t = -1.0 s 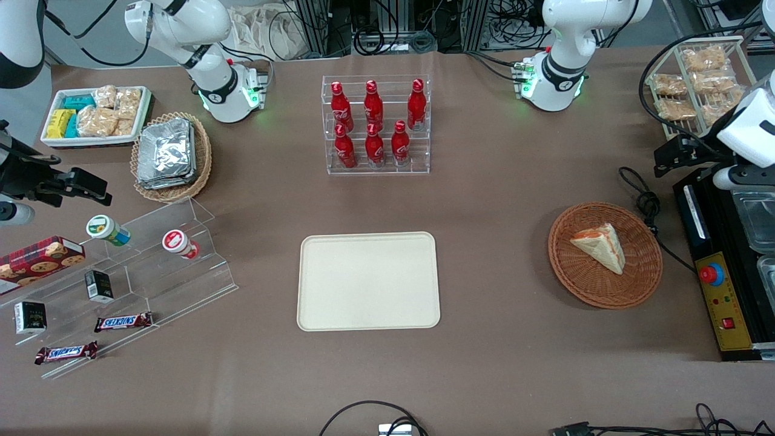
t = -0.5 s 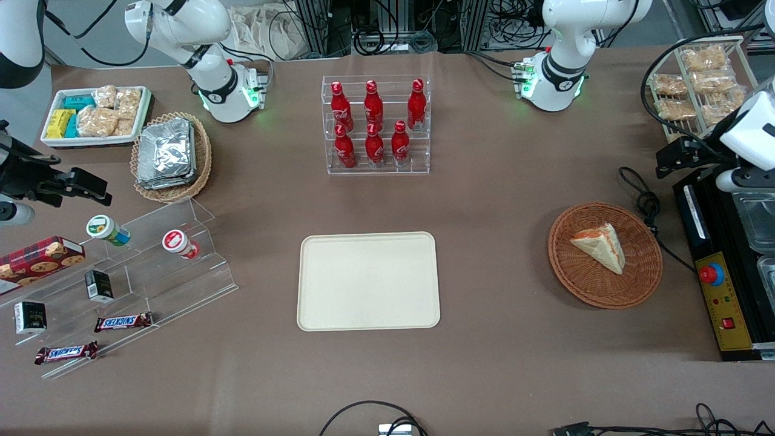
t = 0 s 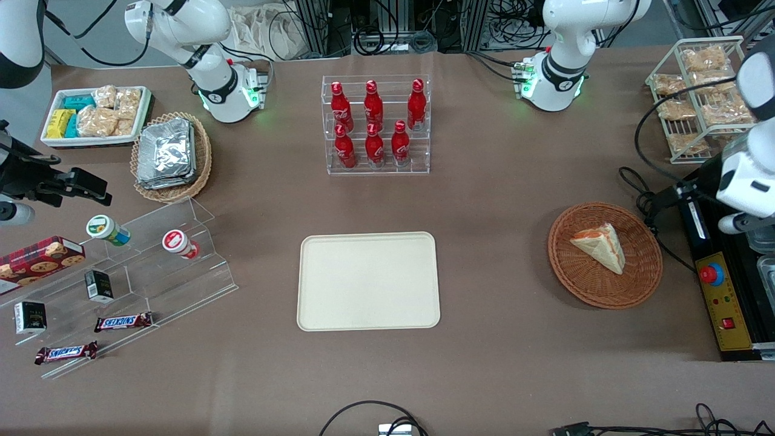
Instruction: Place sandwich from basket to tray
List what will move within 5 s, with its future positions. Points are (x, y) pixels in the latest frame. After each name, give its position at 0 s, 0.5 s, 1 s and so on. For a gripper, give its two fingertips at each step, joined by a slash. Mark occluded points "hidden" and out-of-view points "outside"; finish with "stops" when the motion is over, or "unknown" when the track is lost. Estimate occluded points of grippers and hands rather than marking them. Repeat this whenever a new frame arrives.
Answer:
triangular sandwich: (601, 247) (601, 247) (601, 247) (601, 247) (601, 247) (597, 243) (593, 237) (574, 235) (541, 243) (491, 257) (453, 263)
gripper: (655, 207)/(697, 196) (623, 228)/(652, 209) (616, 235)/(638, 214) (604, 250)/(622, 228) (599, 253)/(614, 233) (600, 250)/(606, 241) (598, 238)/(604, 234) (573, 231)/(581, 228) (538, 236)/(547, 235) (485, 249)/(494, 247) (451, 250)/(460, 250)

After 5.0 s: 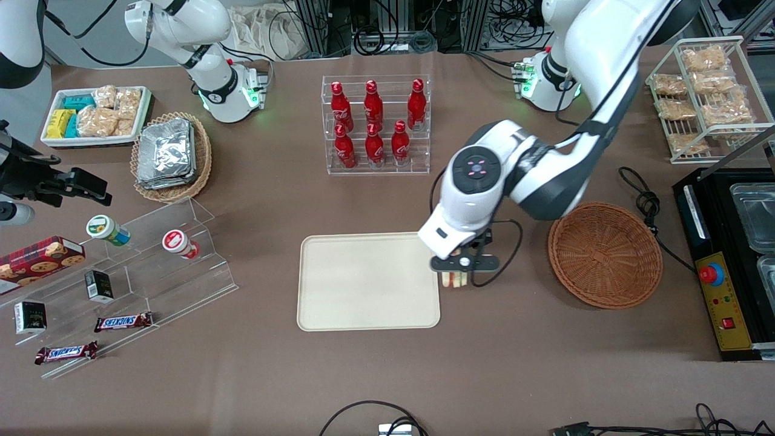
triangular sandwich: (453, 263) (424, 263) (413, 264) stops
gripper: (451, 250)/(460, 250) (423, 253)/(431, 254) (414, 259)/(420, 259) (411, 260)/(417, 260) (403, 259)/(425, 260) (407, 265)/(441, 264) (472, 286)/(510, 272) (553, 280)/(595, 262) (609, 266)/(655, 252) (633, 253)/(681, 246) (662, 209)/(715, 204)

